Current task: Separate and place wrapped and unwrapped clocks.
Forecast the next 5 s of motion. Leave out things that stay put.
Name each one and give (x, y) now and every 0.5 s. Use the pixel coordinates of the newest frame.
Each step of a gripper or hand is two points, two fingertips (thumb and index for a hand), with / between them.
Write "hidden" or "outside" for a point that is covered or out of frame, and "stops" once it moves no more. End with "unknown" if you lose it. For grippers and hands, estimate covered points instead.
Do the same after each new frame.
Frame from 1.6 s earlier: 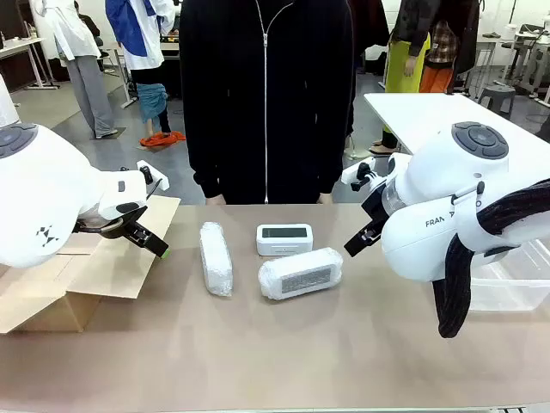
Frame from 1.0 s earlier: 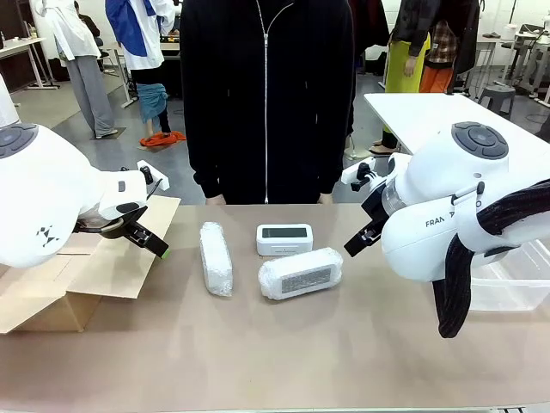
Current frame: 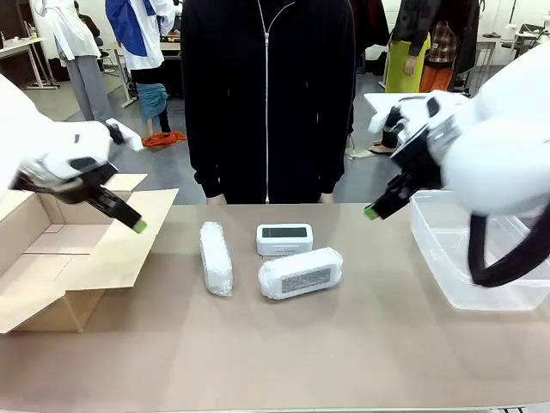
hand on the left: (226, 212)/(220, 222) (226, 212)/(220, 222) (226, 212)/(220, 222) (225, 212)/(219, 222) (221, 211)/(215, 221) (215, 210)/(209, 220) (212, 209)/(206, 220) (219, 210)/(213, 220) (223, 209)/(217, 219) stops
hand on the right: (318, 210)/(323, 220) (318, 210)/(323, 221) (319, 211)/(324, 221) (329, 204)/(336, 210) (326, 196)/(336, 205) (310, 190)/(321, 209) (302, 189)/(314, 213) (305, 192)/(317, 216) stops
robot's left gripper: (140, 230)/(113, 211) (100, 220)/(82, 200) (92, 213)/(79, 191) (93, 213)/(80, 191) (93, 213)/(79, 191) (93, 213)/(79, 191) (93, 213)/(79, 191) (93, 213)/(79, 191) (93, 213)/(79, 191) (148, 205)/(134, 181) (269, 233)/(260, 202)
robot's right gripper: (392, 188)/(370, 214) (421, 168)/(412, 198) (419, 179)/(416, 210) stops

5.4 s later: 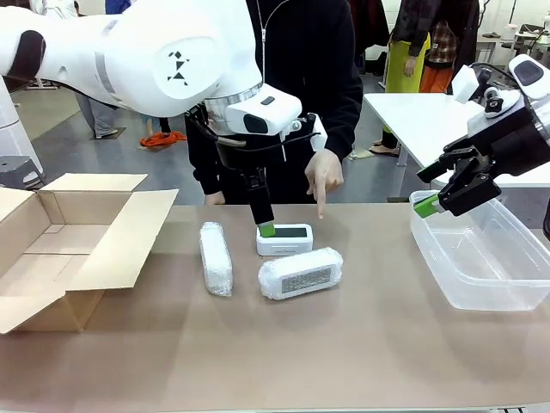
bubble-wrapped clock: (301, 274) (301, 274) (301, 274) (301, 274) (301, 274) (301, 274) (301, 274) (301, 274) (292, 253) (276, 218) (261, 183)
hand on the right: (308, 194)/(321, 219) (307, 194)/(319, 219) (308, 193)/(320, 217) (309, 190)/(321, 213) (318, 184)/(330, 201) (323, 186)/(333, 200) (324, 189)/(333, 202) (325, 189)/(333, 201) (323, 192)/(331, 204) (320, 199)/(327, 210) (317, 206)/(323, 216)
robot's left gripper: (269, 234)/(261, 203) (289, 252)/(276, 223) (316, 270)/(300, 243) (314, 276)/(301, 248) (313, 275)/(301, 247) (309, 282)/(297, 255) (309, 290)/(297, 262) (306, 287)/(298, 269) (303, 281)/(300, 276) (306, 261)/(299, 246) (272, 199)/(262, 184)

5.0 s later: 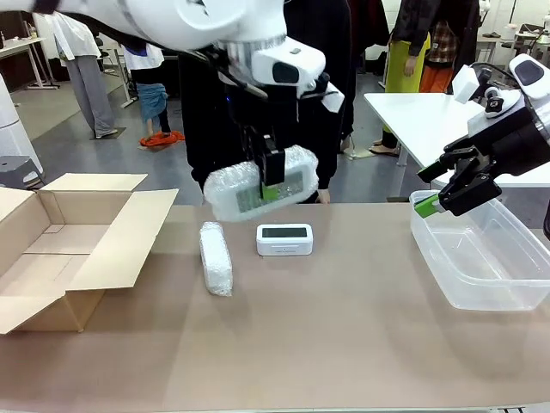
bubble-wrapped clock: (261, 183) (254, 185) (253, 183) (253, 183) (250, 181) (235, 171) (117, 188) (68, 218) (64, 237) (66, 254) (67, 254)
robot's left gripper: (272, 199)/(262, 184) (263, 199)/(253, 183) (263, 197)/(254, 181) (263, 197)/(254, 181) (263, 197)/(254, 181) (244, 183)/(230, 170) (122, 190)/(98, 185) (82, 218)/(57, 218) (76, 238)/(53, 236) (83, 252)/(53, 252) (79, 228)/(35, 228)

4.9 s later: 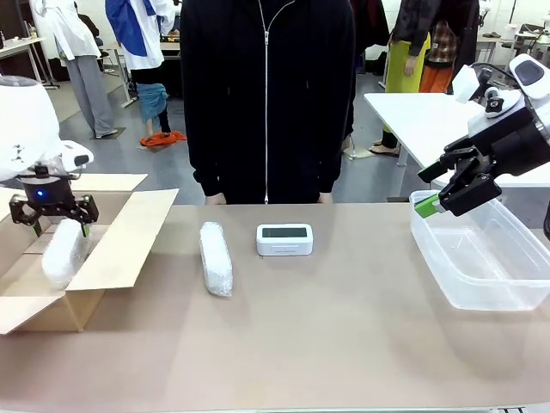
hand on the right: (317, 209)/(322, 219) (317, 209)/(322, 219) (317, 209)/(322, 219) (317, 209)/(322, 219) (316, 209)/(322, 219) (316, 209)/(321, 219) (316, 209)/(321, 219) (316, 209)/(321, 219) (316, 209)/(321, 219) (318, 155)/(324, 166) (298, 142)/(311, 162)
robot's left gripper: (83, 235)/(40, 236) (64, 203)/(16, 202) (54, 178)/(5, 178) (55, 178)/(6, 177) (55, 178)/(6, 177) (58, 176)/(9, 174) (132, 119)/(103, 110) (122, 158)/(125, 133) (117, 191)/(123, 160) stops

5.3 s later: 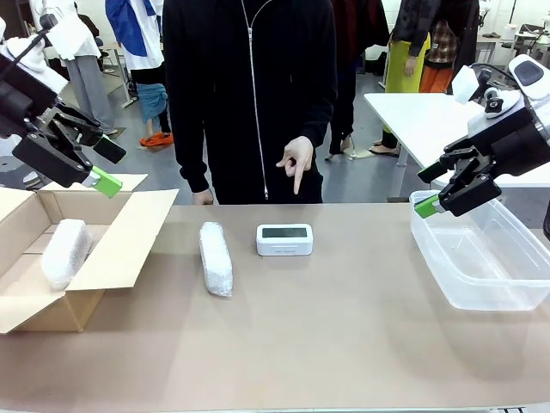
hand on the left: (213, 206)/(207, 217) (219, 207)/(213, 217) (224, 208)/(218, 218) stops
hand on the right: (277, 165)/(296, 194) (276, 165)/(294, 194) (282, 167)/(295, 197) (283, 167)/(294, 196) (290, 169)/(294, 196) (295, 172)/(295, 196) (301, 176)/(301, 195) (310, 183)/(314, 197) (315, 195)/(321, 208) (316, 206)/(322, 216) (316, 208)/(322, 219)
robot's right gripper: (423, 180)/(419, 211) (423, 180)/(419, 211) (424, 180)/(419, 211) (325, 158)/(316, 185) (279, 190)/(274, 216) (276, 191)/(272, 217) (280, 206)/(276, 230) (282, 220)/(280, 242) (285, 222)/(283, 245) (286, 221)/(284, 244) (285, 226)/(283, 248)

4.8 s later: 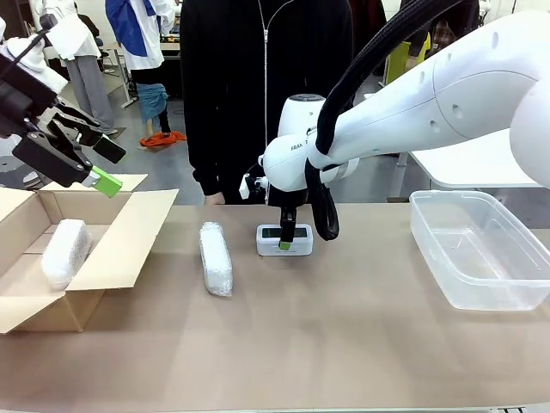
unwrapped white digital clock: (284, 240) (284, 240) (284, 241) (284, 241) (284, 218) (285, 194) (286, 193) (288, 192) (288, 192) (331, 177) (374, 162)
robot's right gripper: (286, 224)/(284, 247) (284, 230)/(282, 252) (285, 236)/(284, 253) (285, 239)/(284, 250) (282, 213)/(280, 232) (288, 185)/(285, 208) (289, 186)/(286, 210) (289, 185)/(285, 208) (289, 185)/(285, 208) (288, 185)/(285, 208) (363, 160)/(352, 175)

